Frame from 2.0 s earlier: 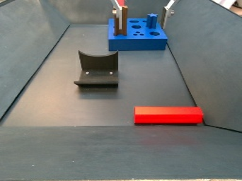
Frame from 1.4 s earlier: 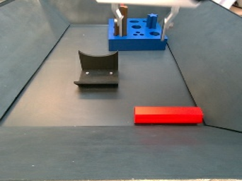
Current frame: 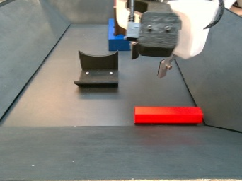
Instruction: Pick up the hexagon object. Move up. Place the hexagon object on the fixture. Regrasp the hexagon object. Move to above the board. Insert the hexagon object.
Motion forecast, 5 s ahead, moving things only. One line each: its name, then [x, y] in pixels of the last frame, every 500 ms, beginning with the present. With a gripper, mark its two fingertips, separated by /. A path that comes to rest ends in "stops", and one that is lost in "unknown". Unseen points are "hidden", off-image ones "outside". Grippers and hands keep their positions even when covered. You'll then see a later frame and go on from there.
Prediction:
red hexagonal peg: [168, 115] [168, 115] [168, 115] [168, 115] [168, 115] [168, 115] [168, 115] [168, 115] [168, 113] [167, 110] [167, 105]
gripper: [135, 59]/[159, 74] [147, 67]/[166, 85] [157, 75]/[171, 95] [175, 87]/[191, 112] [181, 95]/[197, 123] [171, 98]/[181, 126] [163, 96]/[169, 122] [162, 96]/[168, 122] [162, 97]/[168, 122] [159, 95]/[164, 118] [161, 100]/[163, 111]

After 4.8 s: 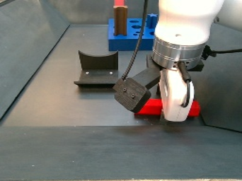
red hexagonal peg: [167, 107] [168, 101] [169, 99] [170, 95] [172, 87] [175, 77] [179, 65] [185, 51] [185, 32] [155, 12] [137, 3]
gripper: [159, 95]/[164, 118] [163, 100]/[165, 111] [163, 100]/[165, 110] [165, 95]/[167, 106] [167, 86]/[170, 97] [169, 77]/[172, 88] [172, 67]/[175, 78] [176, 54]/[181, 64] [175, 37]/[181, 46] [146, 16]/[155, 22] [131, 4]/[141, 9]

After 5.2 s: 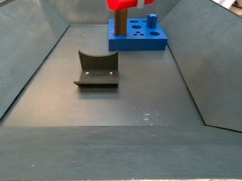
red hexagonal peg: [131, 0] [119, 6] [107, 14] [101, 15] [99, 29] [98, 48] [97, 55] stops
gripper: [126, 2]/[137, 7] [113, 11]/[127, 15] [100, 16]/[114, 19] [93, 16]/[108, 17] [92, 28]/[106, 27] [92, 51]/[104, 50] [91, 60]/[103, 60] [82, 55]/[109, 55] [78, 38]/[108, 39] [75, 19]/[107, 19] outside

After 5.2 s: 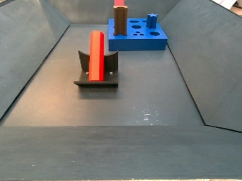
red hexagonal peg: [96, 56] [96, 56] [96, 56] [96, 56] [96, 56] [96, 56] [96, 56] [97, 56] [97, 55] [94, 52] [81, 34]
gripper: outside outside outside outside outside outside [80, 6]/[112, 3] [82, 26]/[111, 24] [84, 41]/[111, 40] [87, 39]/[100, 39] [76, 22]/[90, 22]

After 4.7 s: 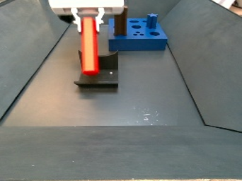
red hexagonal peg: [90, 46] [76, 26] [65, 8] hidden hidden hidden hidden hidden [149, 2] [154, 9] [157, 15]
gripper: [82, 32]/[96, 31] [71, 12]/[86, 12] outside outside outside outside outside outside outside outside [154, 0]/[164, 2]

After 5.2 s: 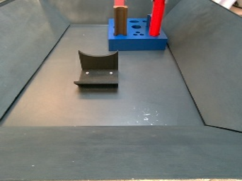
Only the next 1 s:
gripper: [154, 0]/[164, 2] [156, 1]/[166, 3] [156, 11]/[166, 12]

